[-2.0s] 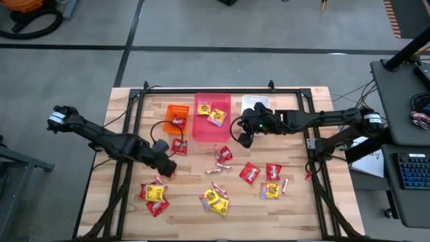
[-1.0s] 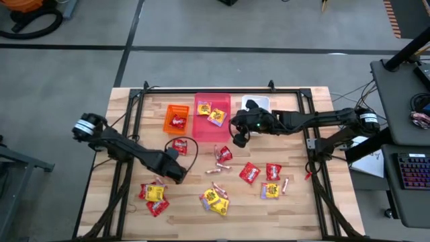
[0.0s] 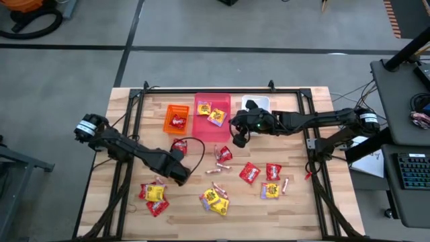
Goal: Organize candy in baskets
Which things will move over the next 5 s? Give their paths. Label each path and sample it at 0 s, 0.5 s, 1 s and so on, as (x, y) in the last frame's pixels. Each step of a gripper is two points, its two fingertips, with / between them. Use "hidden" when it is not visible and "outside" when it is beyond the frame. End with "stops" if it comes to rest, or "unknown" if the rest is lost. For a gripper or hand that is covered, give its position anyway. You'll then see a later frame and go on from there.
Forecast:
robot's left gripper: (174, 166)/(174, 166) (177, 155)/(177, 155) (176, 120)/(176, 120) (177, 114)/(177, 114) (177, 113)/(178, 114) (185, 109)/(187, 112) (200, 135)/(200, 140) (201, 151)/(200, 155) (203, 151)/(203, 155) (203, 151)/(203, 155) (200, 153)/(200, 158)
robot's right gripper: (229, 122)/(229, 122) (230, 126)/(230, 126) (231, 130)/(231, 130) (231, 130)/(231, 130) (231, 130)/(231, 130) (230, 138)/(230, 138) (228, 157)/(228, 157) (228, 166)/(228, 163) stops

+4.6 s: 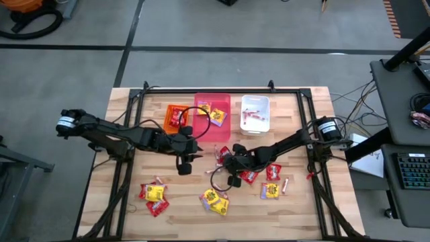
robot's right gripper: (227, 167)/(227, 166) (227, 166)/(227, 166) (231, 165)/(231, 165) (237, 165)/(237, 165) (240, 174)/(242, 171) (238, 176)/(240, 173) (235, 174)/(236, 173) (231, 166)/(231, 166) (242, 130)/(242, 130) (251, 101)/(251, 100) (251, 102)/(253, 97)

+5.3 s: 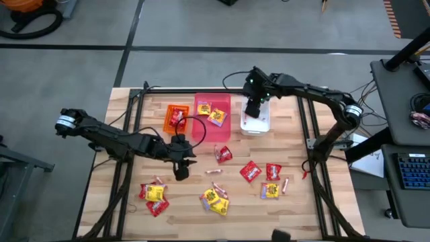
red candy packet: hidden (179, 147) (179, 147) (179, 147) (180, 149) (180, 145) (175, 126) (176, 121) (177, 120) hidden (177, 121)
robot's left gripper: (195, 158)/(196, 162) (180, 159)/(181, 163) (178, 149)/(179, 157) (179, 147)/(180, 154) (178, 151)/(179, 154) (182, 157)/(182, 157) (175, 128)/(175, 128) (175, 122)/(175, 124) (176, 120)/(177, 124) (196, 131)/(196, 135) (204, 149)/(204, 154)
robot's right gripper: (247, 105)/(249, 100) (239, 125)/(240, 120) (237, 130)/(237, 124) (237, 130)/(237, 124) (237, 130)/(237, 125) (237, 131)/(237, 126) (237, 135)/(237, 129) (237, 135)/(237, 129) (241, 140)/(242, 135) (255, 162)/(255, 157) (232, 169)/(232, 164)

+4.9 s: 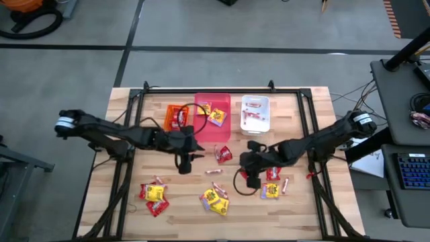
pink candy roll: (214, 171) (214, 171) (214, 171) (214, 171) hidden hidden (251, 114) hidden hidden hidden hidden
robot's left gripper: (204, 150)/(204, 155) (203, 145)/(203, 150) (196, 143)/(196, 148) (197, 146)/(198, 150) (197, 146)/(198, 151) (198, 144)/(199, 149) (197, 139)/(198, 144) (197, 140)/(198, 145) (194, 146)/(195, 151) stops
robot's right gripper: (239, 170)/(239, 164) (218, 171)/(218, 165) (213, 173)/(214, 166) (216, 175)/(216, 174) (219, 171)/(219, 169) (248, 131)/(248, 130) (253, 118)/(254, 116) (249, 117)/(250, 113) (242, 153)/(244, 150) (271, 188)/(271, 183) (270, 193)/(271, 188)

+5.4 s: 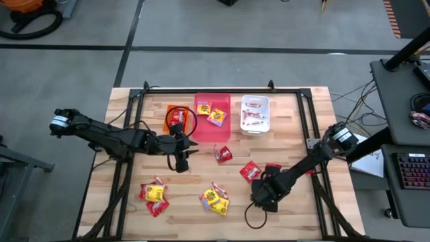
yellow candy packet: hidden hidden hidden (226, 151) (212, 112) (214, 111) (214, 113) (214, 114) hidden hidden hidden
robot's left gripper: (198, 145)/(199, 150) (198, 144)/(199, 148) (197, 143)/(198, 148) (195, 143)/(196, 148) (187, 141)/(188, 146) (188, 143)/(189, 147) (183, 146)/(184, 150) (164, 166)/(167, 169) (155, 180)/(158, 182) (161, 178)/(164, 181) (170, 175)/(170, 180)
robot's right gripper: (267, 192)/(268, 188) (264, 189)/(264, 189) (255, 176)/(255, 176) (223, 149)/(223, 148) (215, 109)/(216, 109) (217, 105)/(217, 105) (216, 106)/(217, 101) (212, 123)/(213, 118) (210, 131)/(210, 125) stops

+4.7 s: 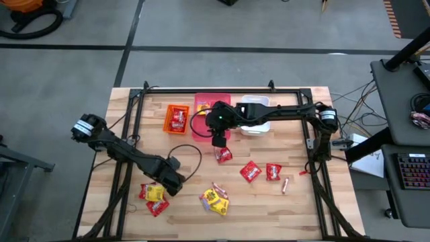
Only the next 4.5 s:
pink candy roll: hidden hidden hidden hidden (195, 158) (199, 154) (203, 153) hidden hidden hidden
robot's left gripper: (165, 178)/(168, 181) (165, 171)/(165, 175) (165, 176)/(165, 180) (178, 172)/(178, 172) (195, 155)/(195, 155) (200, 154)/(200, 154) (205, 153)/(205, 153) (204, 149)/(205, 155) (197, 144)/(199, 150) (197, 144)/(199, 150)
robot's right gripper: (208, 130)/(209, 125) (208, 133)/(208, 127) (208, 136)/(209, 130) (217, 153)/(216, 147) (201, 154)/(201, 148) (197, 156)/(196, 147) (197, 154)/(196, 152) (197, 153)/(197, 152) (231, 110)/(232, 109) (251, 109)/(255, 106)

